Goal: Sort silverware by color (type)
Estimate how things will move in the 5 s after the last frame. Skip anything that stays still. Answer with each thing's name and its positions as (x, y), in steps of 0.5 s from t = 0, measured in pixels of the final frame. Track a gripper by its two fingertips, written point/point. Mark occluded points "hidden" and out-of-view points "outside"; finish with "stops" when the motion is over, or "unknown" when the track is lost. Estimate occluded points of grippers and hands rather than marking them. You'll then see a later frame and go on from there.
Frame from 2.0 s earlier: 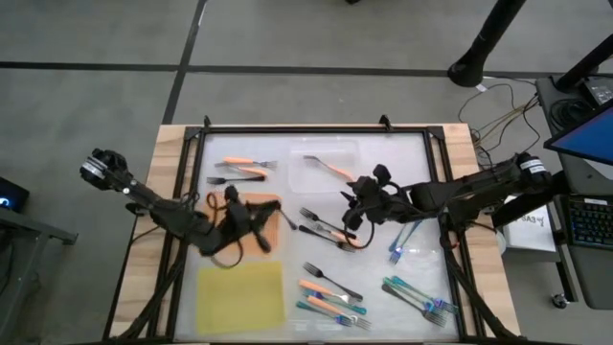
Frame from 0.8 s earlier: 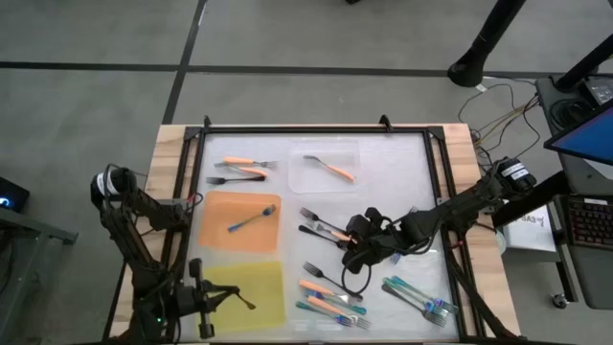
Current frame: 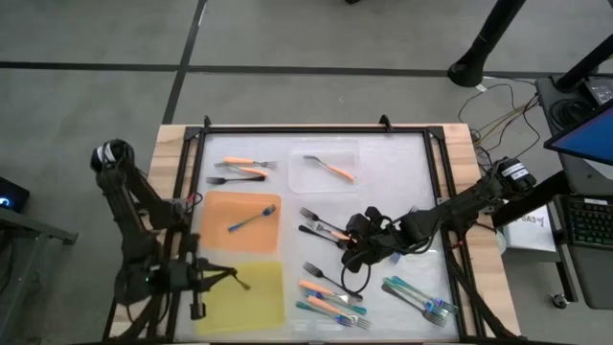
black fork: (239, 281) (225, 297) (230, 297) (237, 297) (243, 299) (250, 301) stops
iridescent blue fork: (402, 229) (402, 229) hidden hidden hidden hidden hidden hidden (395, 217) (350, 217) (312, 217)
iridescent blue fork: (405, 241) (405, 241) (405, 241) (405, 241) (406, 241) (406, 241) (409, 242) (413, 243) (418, 246) stops
robot's left gripper: (235, 271)/(235, 271) (239, 271)/(239, 271) (245, 278)/(245, 280) (255, 280)/(255, 290) (264, 261)/(265, 272) (267, 253)/(268, 264) (264, 250)/(265, 261) (263, 248)/(265, 259) (263, 246)/(265, 257) (264, 233)/(268, 243) (266, 216)/(273, 224)
robot's right gripper: (340, 240)/(343, 234) (339, 234)/(342, 228) (346, 239)/(350, 233) (390, 239)/(394, 234) (409, 230)/(415, 227) (399, 230)/(406, 229) (405, 227)/(411, 227) (404, 221)/(405, 221) (393, 215)/(393, 215) (348, 214)/(348, 214) (312, 210)/(312, 210)

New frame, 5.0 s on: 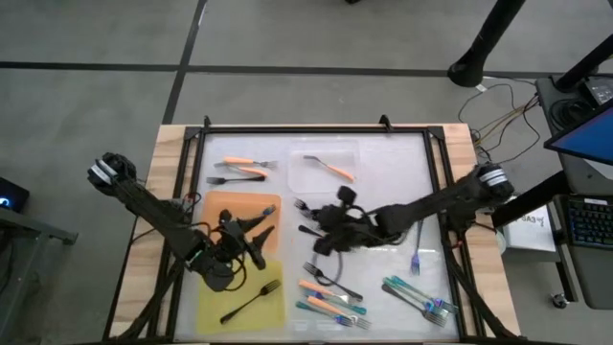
iridescent blue fork: (312, 217) (290, 215) (268, 213) (245, 212) stops
robot's left gripper: (266, 216)/(273, 224) (248, 199)/(255, 208) (246, 198)/(253, 206) (246, 198)/(253, 206) (246, 197)/(253, 206) (246, 199)/(253, 208) (251, 209)/(257, 219) stops
robot's right gripper: (312, 210)/(312, 210) (266, 199)/(266, 199) (251, 204)/(251, 204) (245, 203)/(245, 203) (244, 208)/(245, 205) (268, 207)/(271, 200) (328, 210)/(331, 205) (375, 243)/(379, 241) (405, 247)/(409, 246) (416, 249)/(421, 248) (419, 247)/(425, 247)

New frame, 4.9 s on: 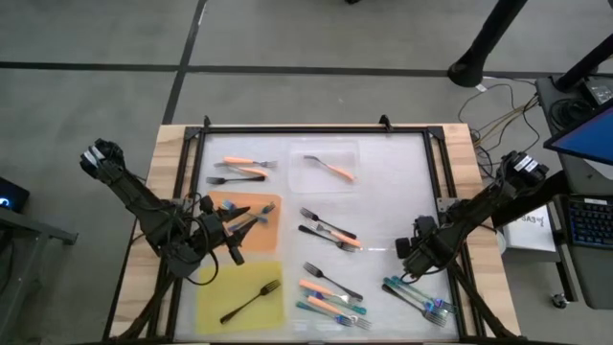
iridescent blue fork: hidden hidden hidden hidden hidden (394, 231) (365, 213) (339, 215) (332, 214) (324, 213) (308, 205)
robot's left gripper: (251, 208)/(257, 217) (251, 208)/(257, 217) (251, 208)/(257, 217) (251, 208)/(257, 217) (251, 208)/(257, 217) (256, 213)/(263, 222) (300, 231)/(303, 242) (318, 210)/(323, 219) (310, 201)/(316, 210) (314, 210)/(314, 210) (308, 203)/(308, 203)
robot's right gripper: (420, 247)/(425, 246) (418, 248)/(424, 247) (414, 248)/(419, 248) (417, 245)/(422, 244) (416, 246)/(416, 246) (392, 236)/(392, 236) (366, 214)/(366, 214) (336, 215)/(336, 215) (326, 216)/(326, 216) stops

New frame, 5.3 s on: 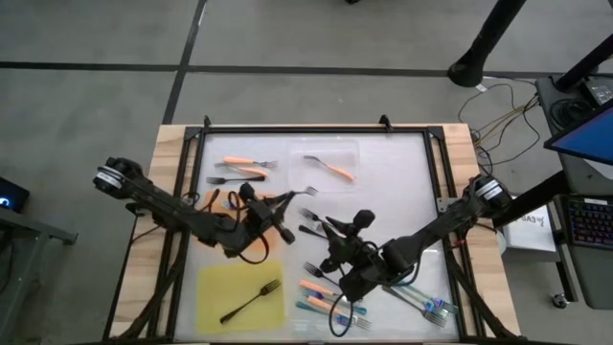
iridescent blue fork: (291, 196) (269, 216) (247, 227) hidden hidden (234, 233) stops
robot's left gripper: (293, 192)/(293, 192) (257, 204)/(257, 204) (255, 217)/(255, 217) (238, 223)/(238, 223) (239, 226)/(239, 227) (244, 219)/(246, 227) (287, 240)/(288, 250) (289, 241)/(290, 251) (289, 241)/(290, 251) (290, 241)/(291, 252) (296, 239)/(297, 250)
robot's right gripper: (323, 222)/(326, 217) (332, 217)/(335, 212) (335, 215)/(338, 210) (334, 214)/(338, 209) (334, 215)/(337, 211) (342, 234)/(344, 229) (400, 265)/(404, 261) (413, 291)/(417, 288) (420, 295)/(423, 291) (425, 294)/(428, 291) (426, 290)/(426, 290)

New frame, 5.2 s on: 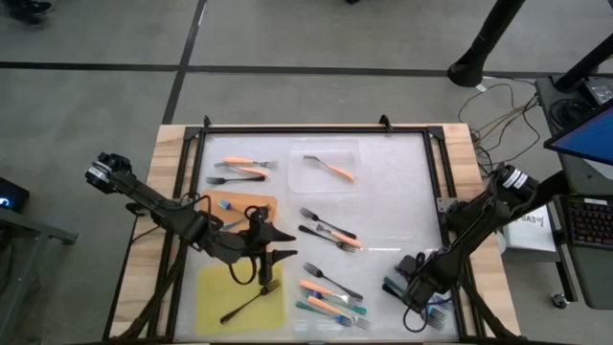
iridescent teal fork: (422, 291) (379, 245) (361, 237) (343, 232) (346, 229) (346, 229) (347, 228) (340, 221) (328, 212) hidden hidden
robot's left gripper: (296, 239)/(298, 250) (313, 246)/(315, 257) (334, 221)/(339, 232) (343, 215)/(348, 225) (342, 220)/(347, 229) (346, 216)/(350, 226) (352, 225)/(353, 227) (351, 224)/(351, 224) (338, 204)/(338, 204) (279, 196)/(279, 196) (254, 213)/(254, 213)
robot's right gripper: (423, 288)/(423, 288) (379, 247)/(379, 247) (357, 229)/(357, 229) (349, 223)/(349, 223) (351, 219)/(351, 219) (350, 219)/(350, 219) (350, 219)/(350, 219) (349, 222)/(350, 220) (351, 238)/(355, 228) (372, 224)/(376, 216) (374, 223)/(379, 216)

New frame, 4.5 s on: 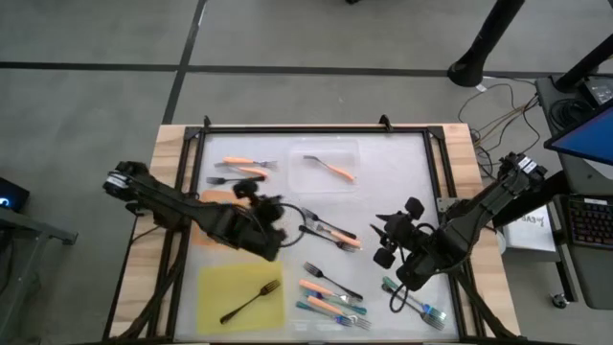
iridescent teal fork: (415, 299) (415, 299) (415, 299) (415, 299) (414, 299) (414, 298) (414, 298) (414, 296) (406, 282) (387, 253) (367, 223)
robot's left gripper: (279, 196)/(279, 196) (254, 213)/(254, 213) (252, 220)/(252, 225) (268, 223)/(269, 233) (287, 225)/(287, 236) (289, 225)/(290, 236) (289, 225)/(290, 236) (292, 224)/(293, 235) (307, 224)/(307, 236) (325, 228)/(327, 239) (333, 209)/(338, 220)
robot's right gripper: (372, 224)/(376, 216) (374, 223)/(379, 216) (386, 249)/(391, 242) (415, 289)/(420, 282) (417, 309)/(420, 302) (417, 309)/(420, 302) (416, 302)/(419, 295) (416, 295)/(419, 290) (413, 287)/(413, 287) (381, 244)/(381, 244) (362, 217)/(362, 217)

